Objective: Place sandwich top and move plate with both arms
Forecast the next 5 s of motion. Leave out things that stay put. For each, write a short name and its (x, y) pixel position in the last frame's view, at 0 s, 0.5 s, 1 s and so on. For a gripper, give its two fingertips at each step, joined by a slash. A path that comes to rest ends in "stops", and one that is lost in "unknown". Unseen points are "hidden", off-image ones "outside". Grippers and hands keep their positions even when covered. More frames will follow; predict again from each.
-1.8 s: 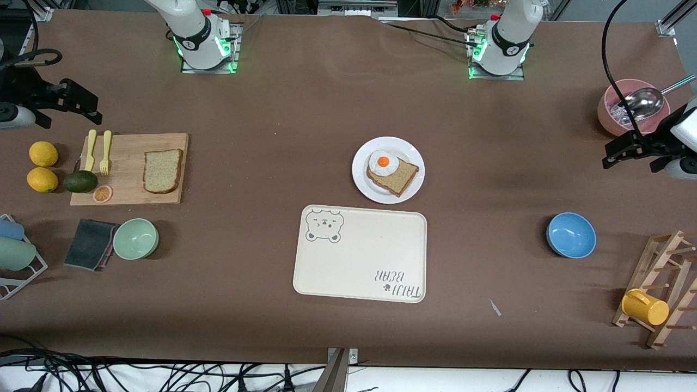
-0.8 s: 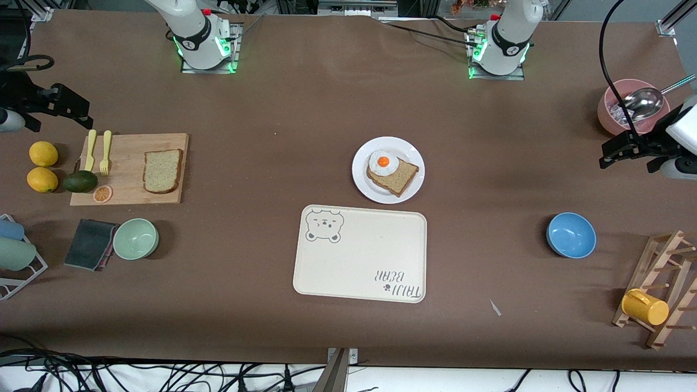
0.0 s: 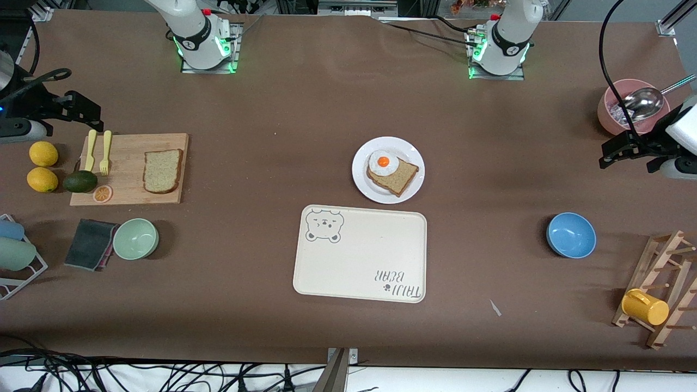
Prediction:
robot's right gripper: (54, 132)/(100, 128) (55, 133)/(102, 129) (59, 136)/(105, 132) (96, 163)/(135, 159) (129, 175)/(163, 174) (149, 184)/(176, 184) (164, 186)/(178, 186) (172, 182)/(185, 181) (172, 177)/(185, 176) stops

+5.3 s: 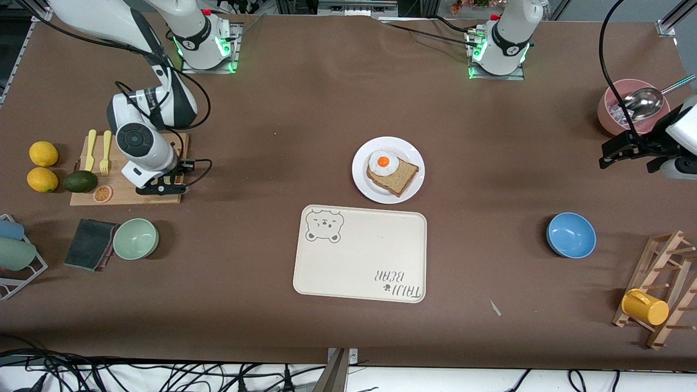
plain bread slice: (162, 171) (162, 171) (164, 177) (171, 181) (222, 172) (285, 154) (341, 139) (366, 131) (373, 138) (375, 147) (376, 155)
robot's right gripper: (174, 173)/(180, 173) (176, 173)/(177, 173) (175, 179)/(176, 179) (181, 177)/(182, 177) (234, 165)/(235, 165) (299, 148)/(300, 148) (357, 135)/(358, 135) (378, 128)/(379, 128) (382, 135)/(382, 136) (386, 140)/(387, 140) (384, 147)/(385, 148)

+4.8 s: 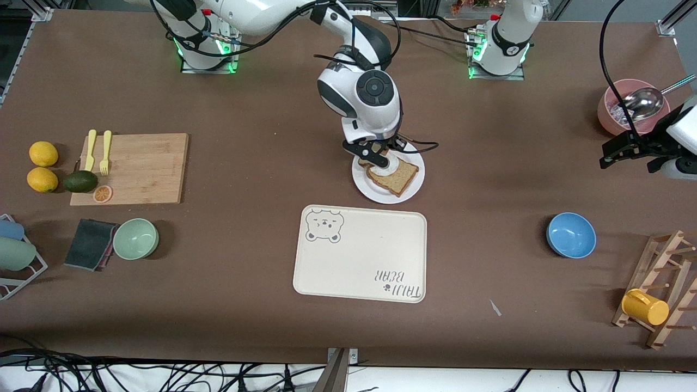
robot's left gripper: (603, 164)/(647, 168) (603, 164)/(647, 168) (603, 164)/(647, 168) (603, 164)/(647, 168) (600, 167)/(643, 171) (532, 176)/(565, 182) (463, 175)/(490, 183) (428, 177)/(447, 187) (419, 179)/(427, 186) (417, 180)/(422, 185) (417, 181)/(418, 182)
robot's right gripper: (385, 146)/(386, 146) (385, 153)/(386, 153) (384, 163)/(390, 165) (371, 160)/(396, 170) (307, 173)/(341, 183) (212, 167)/(253, 171) (84, 150)/(127, 150) (59, 141)/(101, 142) (53, 147)/(98, 149) (55, 148)/(100, 151) (58, 150)/(102, 152)

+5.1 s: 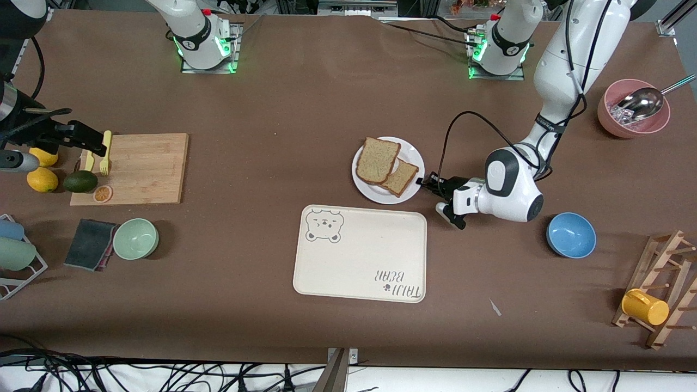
plain bread slice: (378, 160) (376, 170) (371, 183) (357, 218) (353, 237) stops
white round plate: (388, 170) (388, 178) (385, 191) (372, 225) (368, 242) stops
darker bread slice: (393, 175) (394, 183) (392, 195) (380, 229) (375, 246) stops
robot's left gripper: (417, 181)/(418, 182) (419, 183)/(419, 183) (421, 197)/(421, 198) (406, 230)/(407, 230) (402, 244)/(402, 244) (402, 243)/(406, 247) (406, 241)/(417, 251) (423, 233)/(443, 243) (457, 222)/(484, 233) (513, 197)/(553, 205) (541, 167)/(586, 174)
robot's right gripper: (59, 150)/(103, 152) (66, 151)/(110, 152) (66, 152)/(110, 153) (66, 154)/(111, 155) (68, 159)/(112, 160) (68, 160)/(112, 161) stops

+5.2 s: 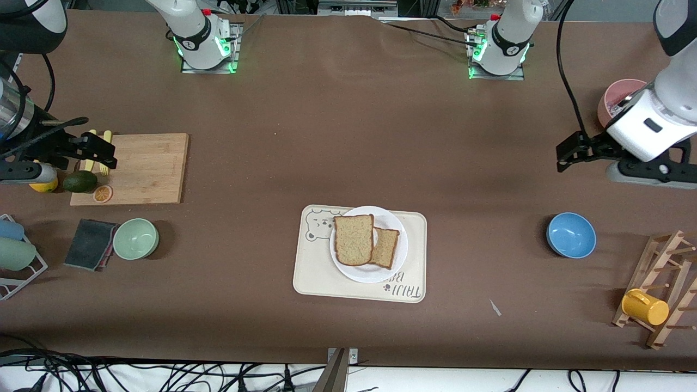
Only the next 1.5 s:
robot's left gripper: (559, 167)/(605, 172) (567, 153)/(610, 155) stops

